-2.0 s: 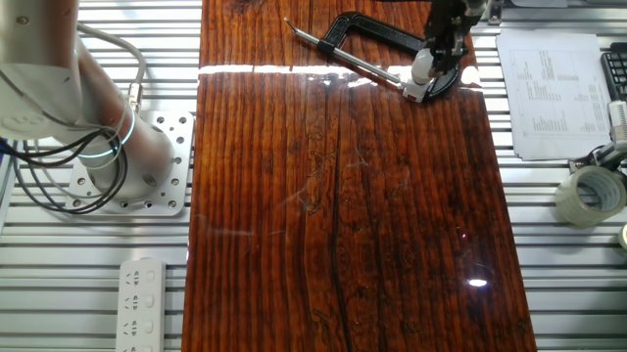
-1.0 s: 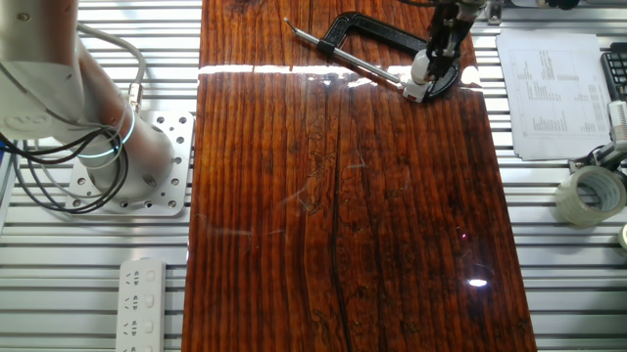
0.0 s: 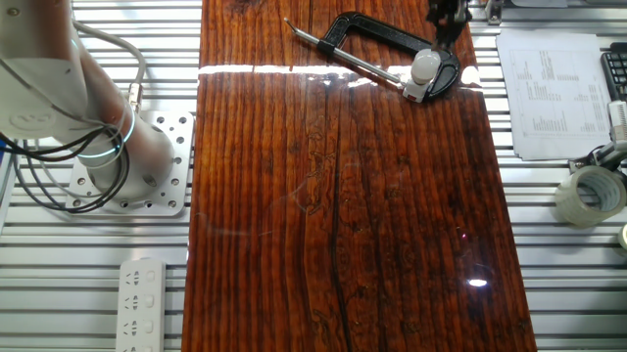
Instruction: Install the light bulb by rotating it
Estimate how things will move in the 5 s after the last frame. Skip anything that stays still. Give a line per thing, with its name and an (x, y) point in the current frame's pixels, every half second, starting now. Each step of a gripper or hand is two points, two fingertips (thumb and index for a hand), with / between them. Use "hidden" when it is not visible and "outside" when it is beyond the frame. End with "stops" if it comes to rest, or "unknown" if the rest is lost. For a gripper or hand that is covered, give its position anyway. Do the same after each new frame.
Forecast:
human hand with wristwatch: outside outside (436, 63)/(410, 78) (440, 64)/(414, 81) (441, 66)/(420, 87) outside outside outside outside outside outside
gripper: (426, 18)/(433, 44) (424, 12)/(435, 37) (422, 17)/(431, 32) (421, 16)/(431, 32) (422, 15)/(432, 31) (421, 16)/(432, 31) (416, 17)/(434, 33) (415, 26)/(434, 34) (411, 29)/(435, 35) (413, 30)/(433, 35) (420, 32)/(425, 33)

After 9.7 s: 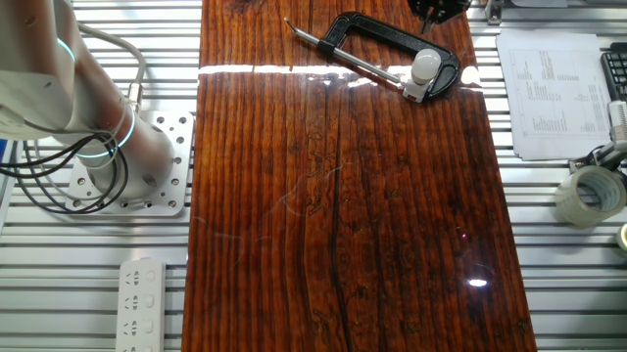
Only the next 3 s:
gripper: (423, 32)/(423, 32) (424, 33)/(424, 33) (433, 40)/(433, 40) (438, 47)/(438, 47) (443, 64)/(443, 64) (448, 93)/(448, 93) (448, 101)/(448, 101)

